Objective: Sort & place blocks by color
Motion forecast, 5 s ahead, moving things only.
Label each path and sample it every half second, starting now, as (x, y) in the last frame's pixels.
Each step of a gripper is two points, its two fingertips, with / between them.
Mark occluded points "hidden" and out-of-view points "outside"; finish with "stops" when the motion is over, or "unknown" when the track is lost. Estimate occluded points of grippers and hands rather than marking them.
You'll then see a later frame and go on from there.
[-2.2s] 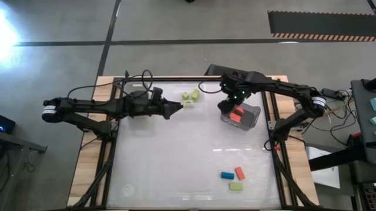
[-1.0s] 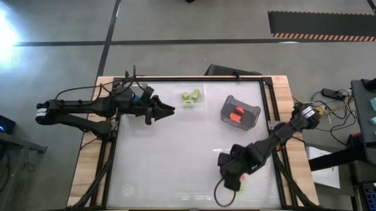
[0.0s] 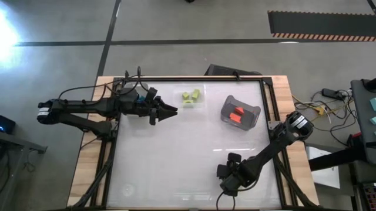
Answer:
blue cylinder block: hidden hidden (216, 162) (216, 134) (227, 122) (231, 120) (233, 118) (229, 114) (222, 115) (219, 116) (217, 116)
robot's left gripper: (177, 110)/(177, 113) (177, 110)/(177, 113) (177, 110)/(177, 113) (186, 97)/(185, 100) (197, 104)/(197, 107) (206, 110)/(208, 114) (215, 110)/(217, 116) (216, 116)/(218, 121) (217, 115)/(218, 120) (216, 121)/(217, 125) (216, 115)/(218, 122)
robot's right gripper: (225, 180)/(226, 172) (224, 179)/(225, 174) (214, 166)/(216, 161) (214, 137)/(215, 133) (224, 125)/(224, 120) (229, 123)/(229, 118) (232, 118)/(231, 113) (229, 113)/(228, 109) (220, 116)/(219, 112) (216, 116)/(216, 112) (215, 116)/(215, 113)

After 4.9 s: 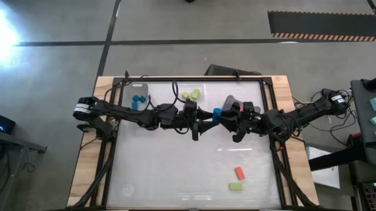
blue cylinder block: (217, 116) (216, 115) (215, 115) (201, 111) (163, 96) hidden hidden (143, 107) (143, 107) (143, 107) (140, 107)
robot's left gripper: (216, 116)/(217, 122) (217, 117)/(218, 123) (217, 118)/(218, 122) (205, 117)/(207, 120) (148, 101)/(151, 102) (134, 102)/(138, 103) (131, 103)/(139, 106) (151, 95)/(157, 97) (166, 83)/(170, 86) stops
robot's right gripper: (216, 116)/(215, 113) (214, 115)/(214, 112) (214, 117)/(214, 111) (223, 109)/(224, 104) (225, 108)/(227, 103) (222, 110)/(224, 105) (222, 111)/(223, 106) (219, 134)/(220, 133) (223, 157)/(227, 156) (240, 173)/(245, 169) (238, 177)/(243, 173)

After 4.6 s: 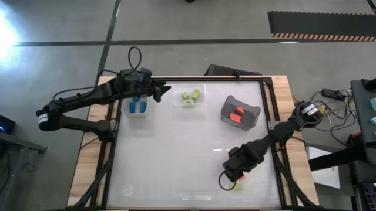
red block: (240, 173) (240, 174) (240, 174) (235, 162) (227, 141) (231, 132) (235, 123) (239, 115) stops
robot's right gripper: (240, 175)/(245, 171) (238, 177)/(243, 173) (236, 178)/(240, 175) (238, 172)/(241, 169) (223, 144)/(227, 142) (228, 119)/(230, 116) (232, 108)/(233, 105) (235, 113)/(237, 110) (237, 118)/(239, 115) (234, 118)/(236, 115) (234, 118)/(236, 114)

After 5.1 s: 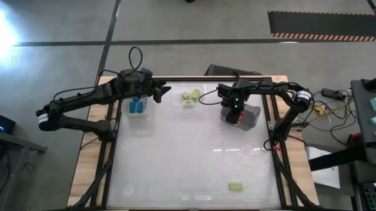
green block: (236, 186) (236, 186) (236, 186) (236, 186) (236, 186) (236, 186) (236, 186) (236, 186) (225, 156) (214, 127) (204, 101)
robot's left gripper: (166, 83)/(171, 87) (166, 83)/(171, 87) (174, 86)/(176, 90) (178, 97)/(173, 103) (187, 114)/(181, 120) (188, 113)/(182, 119) (188, 111)/(183, 117) (189, 111)/(186, 116) (192, 112)/(191, 118) (194, 104)/(194, 113) (192, 88)/(193, 96)
robot's right gripper: (234, 118)/(236, 114) (237, 115)/(239, 111) (234, 129)/(236, 125) (247, 168)/(247, 163) (244, 200)/(244, 193) (240, 196)/(239, 186) (238, 194)/(238, 183) (238, 191)/(238, 186) (229, 182)/(229, 177) (216, 135)/(216, 130) (206, 95)/(206, 92)

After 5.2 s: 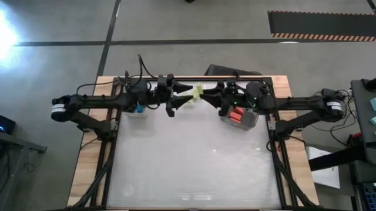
green block: (200, 90) (195, 91) (191, 91) (190, 90) (183, 90) hidden hidden (178, 97) stops
robot's left gripper: (192, 87)/(193, 95) (193, 87)/(193, 94) (193, 88)/(193, 95) (193, 88)/(193, 92) (187, 88)/(188, 91) (175, 83)/(178, 85) (179, 89)/(182, 91) (178, 92)/(181, 94) (178, 91)/(182, 93) (181, 85)/(185, 90) (178, 102)/(178, 108)
robot's right gripper: (201, 94)/(201, 91) (195, 97)/(195, 94) (192, 97)/(192, 94) (192, 97)/(192, 93) (198, 96)/(199, 90) (207, 91)/(208, 87) (206, 93)/(208, 89) (206, 94)/(208, 90) (206, 94)/(208, 90) (206, 99)/(208, 92) (209, 101)/(210, 93)

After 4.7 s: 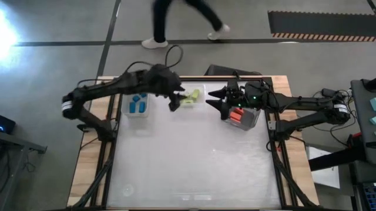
robot's left gripper: (184, 89)/(186, 95) (167, 108)/(167, 111) (154, 113)/(154, 113) (151, 115)/(151, 115) (146, 115)/(146, 115) (147, 116)/(147, 116) (150, 118)/(150, 118) (152, 119)/(152, 119) (153, 121)/(153, 121) stops
robot's right gripper: (206, 100)/(208, 93) (211, 102)/(213, 93) (223, 106)/(224, 97) (236, 109)/(237, 100) (248, 105)/(249, 96) (243, 108)/(244, 100) (241, 110)/(242, 103) stops

